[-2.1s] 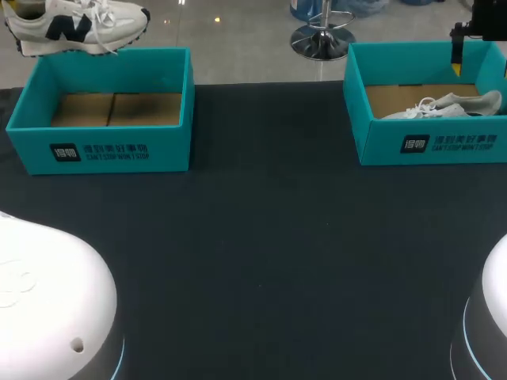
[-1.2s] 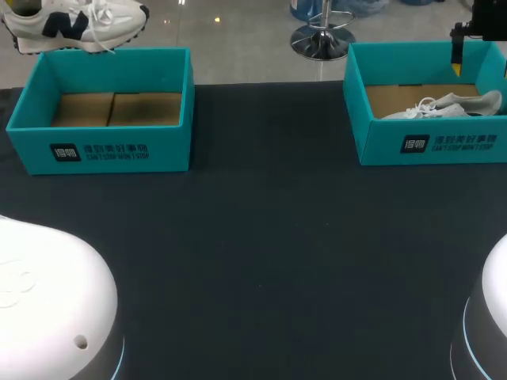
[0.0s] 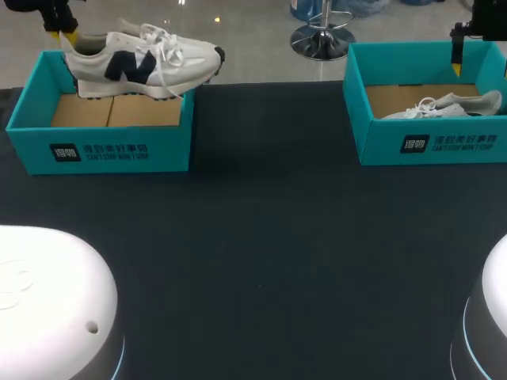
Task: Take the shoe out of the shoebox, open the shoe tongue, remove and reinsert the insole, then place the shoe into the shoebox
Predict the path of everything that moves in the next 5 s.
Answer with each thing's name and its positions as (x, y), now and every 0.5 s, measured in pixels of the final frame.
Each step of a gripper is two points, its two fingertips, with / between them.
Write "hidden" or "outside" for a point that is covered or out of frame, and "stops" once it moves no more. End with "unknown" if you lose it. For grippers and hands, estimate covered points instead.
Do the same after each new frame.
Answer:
white sneaker with black logo: (141, 63) (148, 76) (163, 88) (205, 111) (252, 151) (274, 165) (286, 186) (305, 221) (301, 234) (298, 239) (296, 240)
robot's left gripper: (72, 46)/(67, 46) (81, 64)/(76, 64) (80, 66)/(76, 65) (134, 96)/(129, 96) (183, 144)/(178, 144) (198, 151)/(193, 151) (213, 175)/(208, 174) (237, 205)/(232, 204) (236, 215)/(231, 215) (234, 225)/(229, 224) (230, 226)/(225, 225)

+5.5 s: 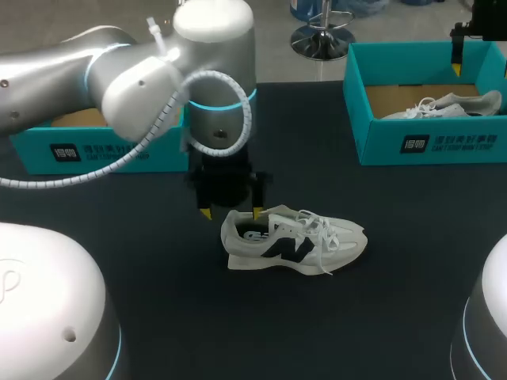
robot's left gripper: (252, 215)/(215, 216) (206, 221)/(162, 240) (189, 220)/(151, 250) (142, 204)/(116, 244) (119, 215)/(105, 256) (124, 228)/(111, 263) (127, 232)/(115, 267) (170, 236)/(160, 272) (206, 231)/(200, 264) (222, 233)/(217, 265) (234, 230)/(229, 262)

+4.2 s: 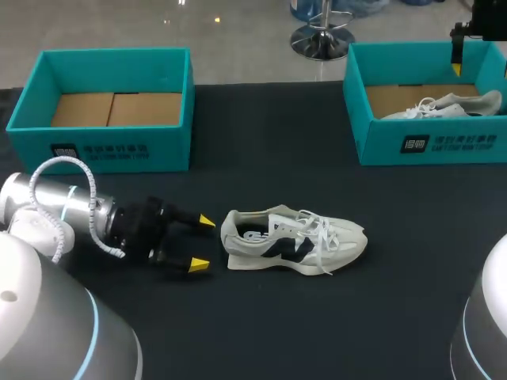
robot's left gripper: (213, 231)/(207, 264) (229, 233)/(224, 265) (237, 231)/(232, 263) (242, 234)/(238, 263) stops
robot's right gripper: (461, 74)/(503, 76) (461, 74)/(503, 76) (461, 74)/(503, 76) (461, 74)/(503, 76) (461, 74)/(503, 76) (441, 78)/(483, 83) (381, 121)/(423, 128) (379, 125)/(421, 133) (336, 146)/(379, 148) (283, 177)/(328, 175) (256, 189)/(299, 183)

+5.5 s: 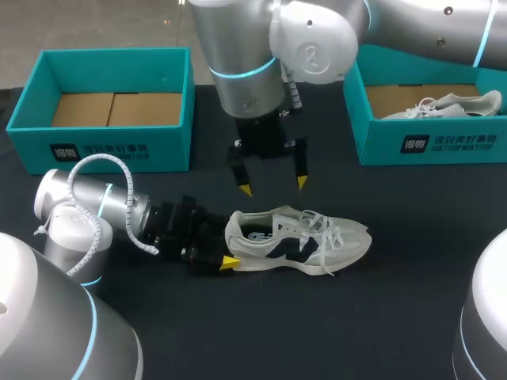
robot's right gripper: (254, 192)/(298, 185) (254, 220)/(297, 213) (264, 230)/(305, 223) (275, 230)/(310, 224) (303, 221)/(309, 220) (308, 219)/(320, 219) (288, 232)/(317, 230) (318, 225)/(320, 225) (322, 222)/(334, 222) (326, 219)/(336, 220) (323, 217)/(337, 217)

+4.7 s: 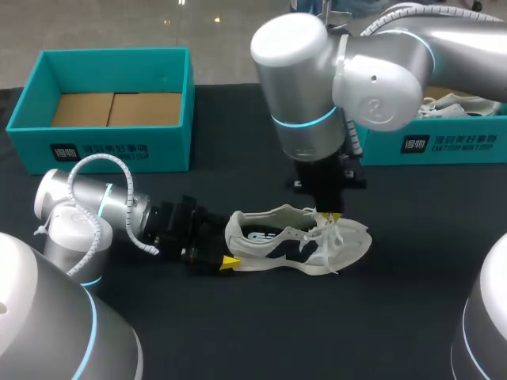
robot's right gripper: (332, 220)/(334, 220) (306, 215)/(334, 213) (263, 218)/(306, 199) (261, 228)/(289, 194) (277, 234)/(285, 197) (281, 229)/(286, 196) (275, 222)/(278, 205) (279, 224)/(279, 224) (284, 224)/(284, 224) (283, 223)/(283, 223) (279, 229)/(279, 229)

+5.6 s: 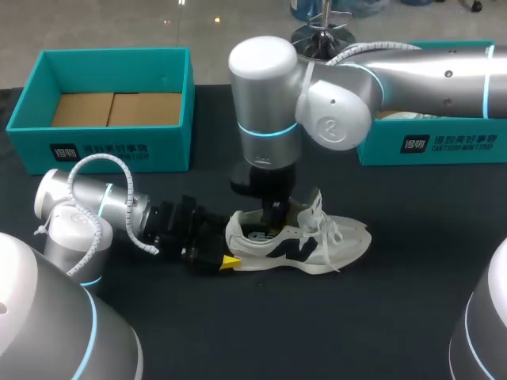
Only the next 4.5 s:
robot's right gripper: (278, 234)/(281, 226) (273, 241)/(277, 229) (270, 248)/(271, 245) (271, 245)/(271, 245) (279, 222)/(279, 222) (278, 225)/(278, 225) (275, 237)/(277, 234) (274, 244)/(279, 231) (267, 255)/(272, 242) (270, 251)/(270, 251)

